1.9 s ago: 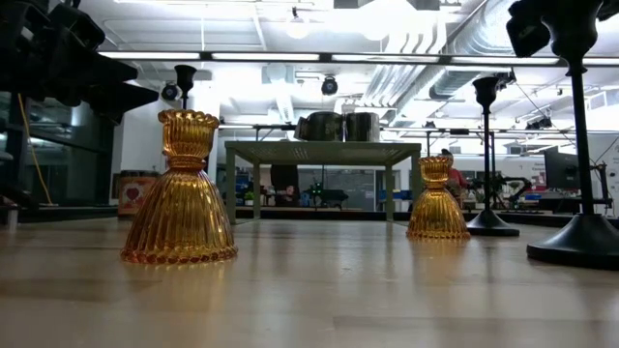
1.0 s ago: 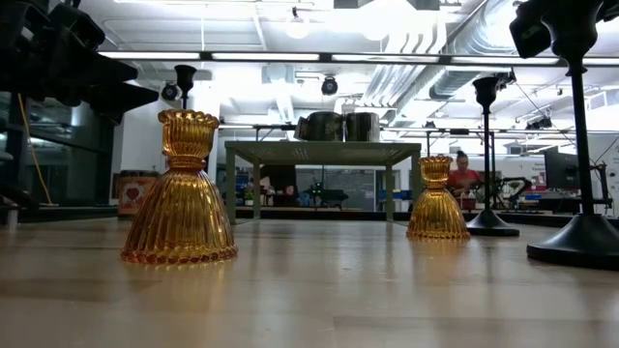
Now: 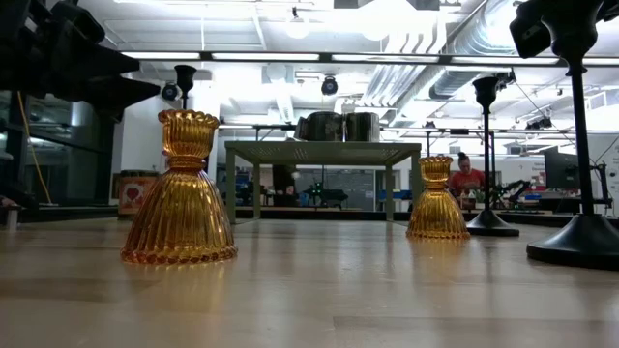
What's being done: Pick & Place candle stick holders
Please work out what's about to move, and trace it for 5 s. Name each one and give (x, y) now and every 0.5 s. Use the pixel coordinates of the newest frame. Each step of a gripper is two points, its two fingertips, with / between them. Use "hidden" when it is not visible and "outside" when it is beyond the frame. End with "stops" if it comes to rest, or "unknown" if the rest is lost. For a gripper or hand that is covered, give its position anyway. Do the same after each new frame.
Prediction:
robot's left gripper: (159, 90)/(141, 68) (160, 57)/(152, 33) (170, 21)/(176, 2) (156, 34)/(177, 27) (144, 97)/(182, 96) (127, 129)/(166, 137) (126, 149)/(165, 158) (121, 157)/(161, 167) (117, 174)/(158, 183) (118, 181)/(158, 190) (116, 187)/(157, 196)

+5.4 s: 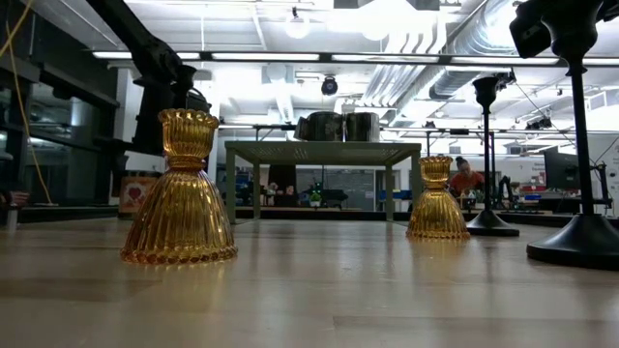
orange-labelled candle jar: (139, 195) (141, 191) (166, 158) (204, 122) (241, 110) (268, 114) (275, 126) (277, 129) (280, 130) (283, 130) (288, 130)
robot's left gripper: (117, 187)/(156, 195) (120, 181)/(158, 187) (148, 156)/(185, 154) (193, 118)/(225, 109) (229, 109)/(260, 100) (254, 119)/(285, 111) (257, 128)/(288, 120) (260, 133)/(292, 126) (262, 133)/(293, 126) (263, 132)/(296, 125) (271, 124)/(303, 115)

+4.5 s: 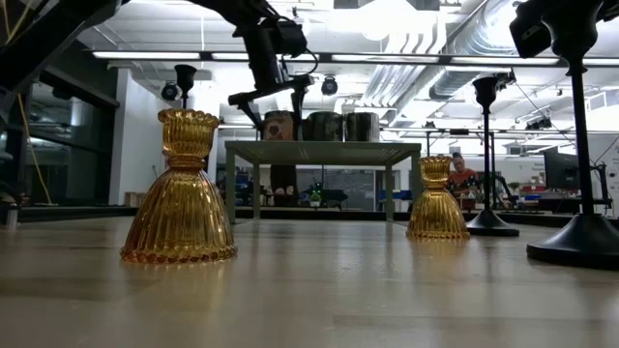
robot's left gripper: (262, 132)/(296, 125) (271, 124)/(303, 115) (270, 115)/(301, 106) (256, 91)/(284, 83) (224, 73)/(251, 62) (185, 75)/(212, 66) (169, 80)/(196, 72) (175, 85)/(200, 75) (175, 85)/(194, 77) (175, 84)/(189, 78) (180, 84)/(191, 79)

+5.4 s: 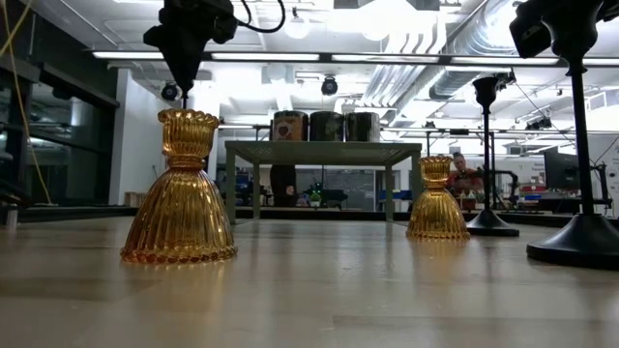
tall black candlestick holder: (184, 148) (184, 148) (192, 128) (218, 91) (198, 122) (182, 145) (179, 149) stops
robot's left gripper: (180, 83)/(189, 79) (180, 82)/(188, 79) (185, 67)/(194, 62) (199, 35)/(208, 25) (186, 69)/(196, 63) (177, 83)/(186, 80) (179, 83)/(187, 81) (178, 84)/(188, 81) (174, 79)/(189, 76) (168, 47)/(185, 44) (164, 65)/(177, 52)

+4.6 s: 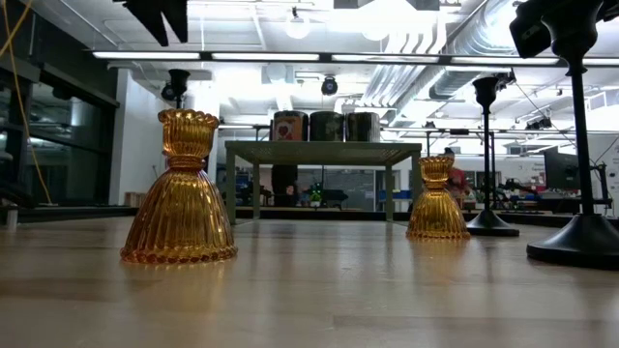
tall black candlestick holder: (178, 150) (178, 150) (178, 150) (178, 150) (178, 150) (178, 150) (177, 150) (183, 122) (202, 65) (246, 58) (268, 77)
robot's left gripper: (167, 46)/(184, 43) (160, 71)/(173, 59) (159, 114)/(173, 109) (161, 123)/(179, 119) (178, 132)/(198, 126) (185, 125)/(199, 121) (190, 124)/(194, 123) (199, 106)/(199, 106) (213, 32)/(213, 32) (255, 31)/(255, 31) (278, 62)/(278, 62)

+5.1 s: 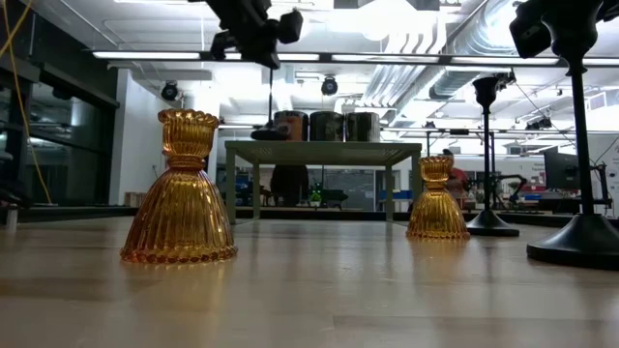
robot's left gripper: (276, 66)/(276, 66) (269, 77)/(269, 77) (271, 80)/(271, 80) (274, 81)/(274, 81) (274, 81)/(277, 81) (272, 82)/(275, 82) (266, 82)/(282, 81) (261, 70)/(280, 69) (245, 66)/(257, 54) (197, 82)/(198, 64) (183, 97)/(178, 77)

